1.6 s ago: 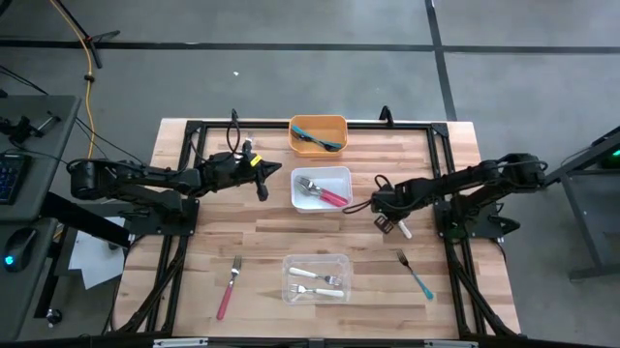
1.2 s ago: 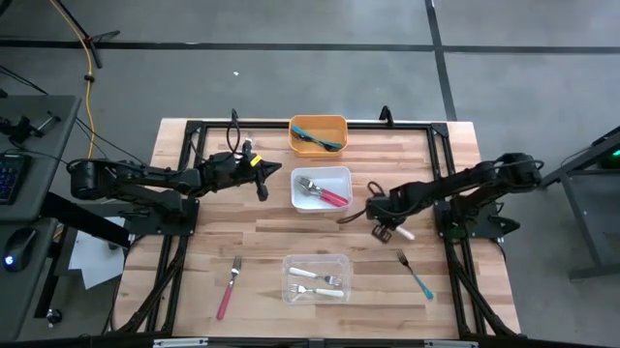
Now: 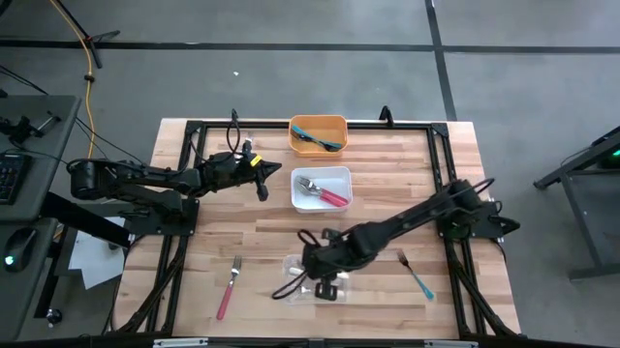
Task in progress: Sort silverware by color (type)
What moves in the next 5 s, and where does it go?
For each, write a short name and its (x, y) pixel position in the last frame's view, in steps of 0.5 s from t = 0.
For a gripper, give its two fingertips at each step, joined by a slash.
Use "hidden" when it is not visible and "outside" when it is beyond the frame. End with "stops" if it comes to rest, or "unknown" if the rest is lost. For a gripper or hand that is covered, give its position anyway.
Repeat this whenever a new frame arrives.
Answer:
teal-handled fork: (416, 275) (416, 275) (416, 275) (416, 275) (416, 275) (416, 275) (416, 275) (414, 273) (391, 261) (345, 209) (319, 183)
robot's left gripper: (282, 165)/(282, 165) (281, 165)/(282, 165) (281, 166)/(281, 166) (281, 166)/(281, 167) (281, 167)/(281, 167) (282, 168)/(282, 168) (282, 168)/(282, 168) (282, 169)/(282, 169) (283, 171)/(283, 171) (287, 186)/(288, 189) (288, 179)/(290, 189)
robot's right gripper: (317, 269)/(317, 268) (314, 267)/(314, 266) (320, 273)/(319, 267) (331, 253)/(331, 253) (377, 244)/(377, 244) (407, 263)/(410, 259) (408, 268)/(412, 263) (410, 270)/(411, 269) (382, 256)/(382, 256) (336, 211)/(336, 211) (321, 177)/(322, 177)

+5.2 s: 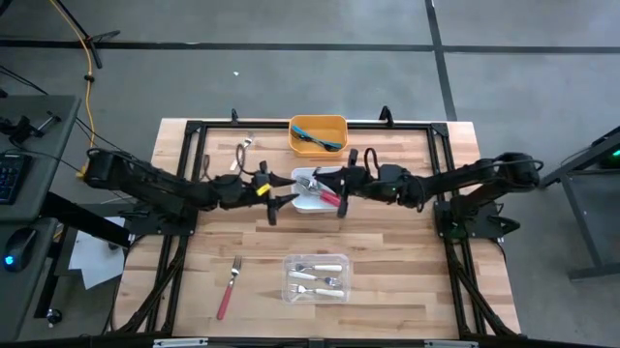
teal-handled fork: (314, 180) (314, 179) (314, 179) (314, 177) (309, 149) (307, 134) (309, 133) (311, 135) (315, 144) stops
robot's left gripper: (296, 182)/(299, 194) (312, 178)/(317, 192) (319, 172)/(323, 180) (320, 173)/(320, 173) (309, 155)/(309, 156) (307, 129)/(307, 129) (308, 140)/(308, 140) (308, 138)/(309, 139) (307, 136)/(308, 139) (282, 161)/(282, 161) (263, 214)/(263, 214)
robot's right gripper: (316, 176)/(316, 176) (315, 174)/(315, 174) (315, 174)/(315, 174) (315, 174)/(315, 173) (331, 161)/(335, 153) (349, 155)/(350, 154) (351, 154)/(351, 154) (351, 154)/(351, 154) (350, 155)/(350, 155) (352, 173)/(352, 173) (350, 190)/(350, 190)

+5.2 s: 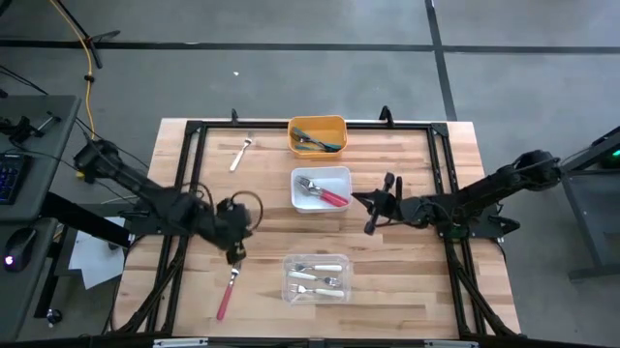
pink-handled fork: (230, 288) (230, 288) (230, 288) (228, 287) (226, 278) (250, 240) (285, 192) (308, 180) (321, 176) (323, 182) (318, 187)
robot's left gripper: (253, 233)/(253, 233) (230, 269)/(231, 271) (230, 275)/(235, 281) (228, 280)/(232, 285) (229, 278)/(230, 278) (252, 240)/(252, 241) (288, 185)/(288, 186) (314, 177)/(314, 178) (329, 175)/(329, 176) (329, 178)/(329, 178) (323, 179)/(325, 182)
robot's right gripper: (351, 194)/(351, 194) (353, 200)/(353, 200) (354, 205)/(354, 205) (355, 206)/(355, 206) (355, 206)/(355, 206) (355, 207)/(355, 207) (354, 207)/(354, 207) (350, 217)/(350, 217) (354, 219)/(354, 219) stops

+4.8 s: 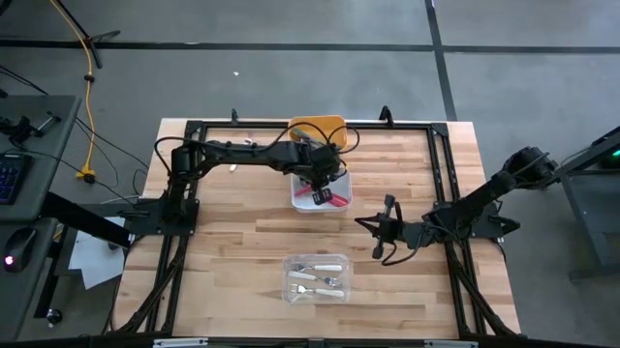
robot's left gripper: (324, 179)/(325, 180) (314, 176)/(315, 181) (282, 154)/(282, 154) (248, 154)/(248, 154) (246, 149)/(248, 151) (246, 149)/(248, 151) (248, 147)/(250, 149) (248, 146)/(254, 151) (248, 144)/(254, 150) (243, 143)/(249, 148) (242, 143)/(248, 148)

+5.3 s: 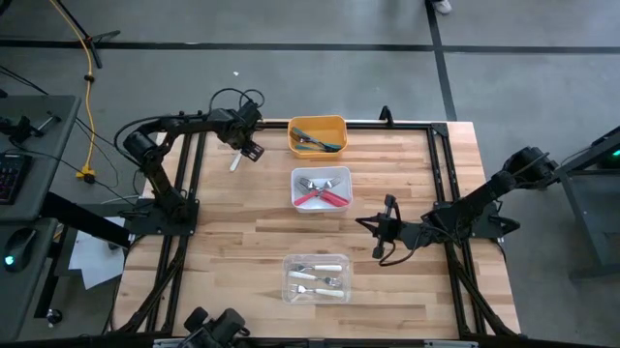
white-handled fork: (241, 153) (241, 153) (235, 158) (245, 156) (262, 164) (278, 177) (289, 188) (298, 199) (307, 209) (312, 217) (318, 243)
robot's left gripper: (241, 145)/(247, 150) (242, 151)/(244, 153) (237, 155)/(237, 155) (244, 151)/(244, 151) (261, 163)/(261, 163) (281, 171)/(281, 171) (293, 188)/(293, 188) (309, 205)/(309, 205) (312, 214)/(312, 214) (312, 215)/(312, 216) (296, 219)/(296, 225)
robot's right gripper: (355, 220)/(355, 220) (356, 220)/(356, 220) (356, 220)/(356, 220) (356, 220)/(356, 220) (355, 217)/(355, 217) (351, 212)/(351, 212) (346, 217)/(348, 210) (329, 222)/(331, 208) (309, 228)/(309, 213) (306, 221)/(306, 219) (316, 242)/(316, 240)

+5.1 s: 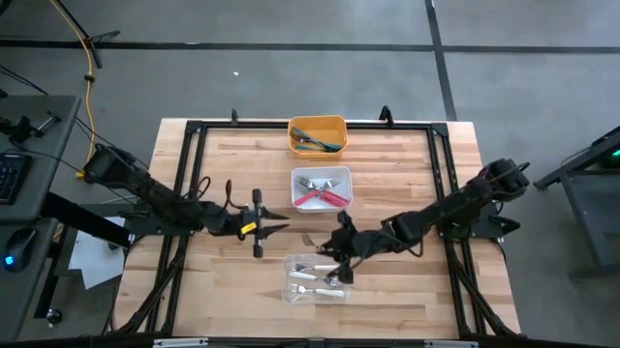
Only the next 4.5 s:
white-handled fork: (320, 249) (313, 269) (315, 271) (315, 275) (314, 278) stops
robot's left gripper: (291, 219)/(291, 224) (279, 214)/(280, 217) (279, 216)/(279, 219) (279, 216)/(279, 219) (279, 216)/(279, 219) (279, 218)/(279, 221) (279, 220)/(279, 222) (275, 214)/(275, 214) (268, 206)/(268, 206) (264, 200)/(264, 200)
robot's right gripper: (317, 249)/(317, 247) (317, 272)/(317, 270) (320, 279)/(320, 277) (321, 279)/(322, 276) (320, 280)/(320, 275) (316, 280)/(315, 274) (315, 257)/(315, 256) (339, 228)/(339, 228) (362, 216)/(362, 216) (374, 212)/(374, 212)

